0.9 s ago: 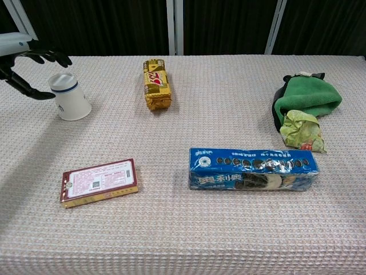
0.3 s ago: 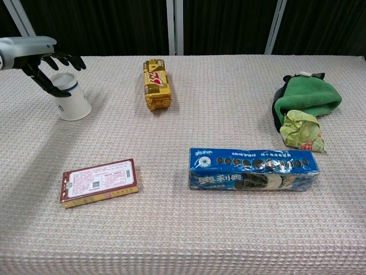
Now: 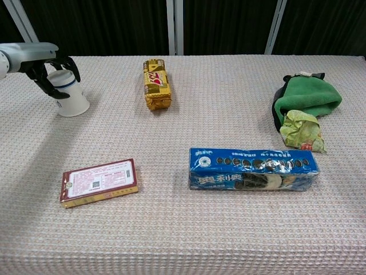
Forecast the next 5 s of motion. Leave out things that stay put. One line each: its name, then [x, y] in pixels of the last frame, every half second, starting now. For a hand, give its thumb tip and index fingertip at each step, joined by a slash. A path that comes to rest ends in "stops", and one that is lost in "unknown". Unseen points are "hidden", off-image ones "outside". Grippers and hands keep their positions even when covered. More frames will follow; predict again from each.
white paper cup with blue stripe: [69, 94] [77, 85] [75, 107] [69, 95] [69, 94] [69, 94] [67, 93] [79, 84] [71, 97] [65, 100] [61, 101]
black five-fingered robot hand: [69, 96]/[79, 80] [79, 76]/[82, 69] [73, 97]/[81, 87] [45, 97]/[58, 72] [62, 99]/[73, 62] [83, 107]/[90, 78] [83, 103]/[83, 86] [92, 84]/[89, 70] [75, 94]/[74, 76] [41, 92]/[41, 66] [21, 91]/[22, 60]

